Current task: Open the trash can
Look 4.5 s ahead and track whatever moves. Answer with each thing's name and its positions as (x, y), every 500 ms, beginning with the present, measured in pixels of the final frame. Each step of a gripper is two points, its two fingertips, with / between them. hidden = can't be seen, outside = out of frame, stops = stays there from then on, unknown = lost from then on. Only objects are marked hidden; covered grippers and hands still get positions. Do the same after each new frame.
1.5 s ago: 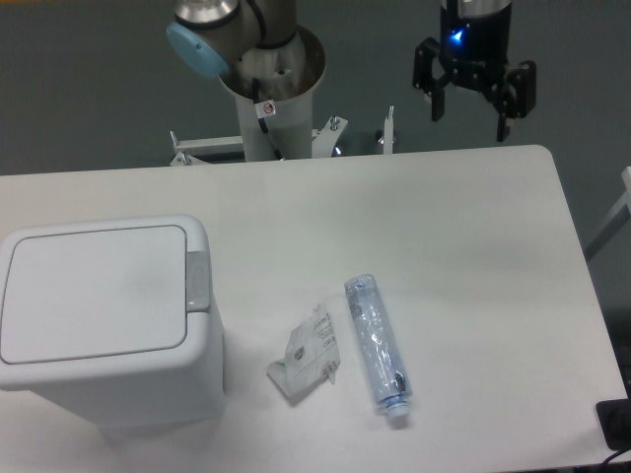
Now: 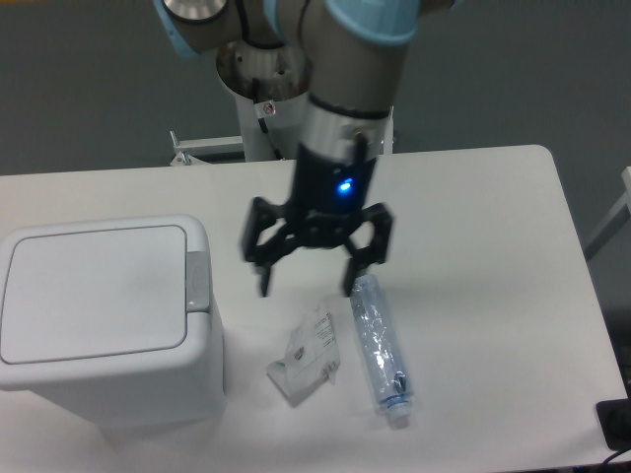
white trash can lid: (95, 293) (95, 293) (95, 293) (95, 293) (95, 293) (95, 293) (74, 284) (29, 264) (14, 281) (14, 281)
gripper: (346, 293)/(268, 294) (292, 289)/(219, 287) (281, 287)/(209, 284) (279, 288)/(207, 284) (279, 291)/(208, 288) (279, 291)/(208, 288) (278, 292)/(207, 289) (278, 295)/(208, 292) (307, 288)/(227, 284) (439, 255)/(364, 269)

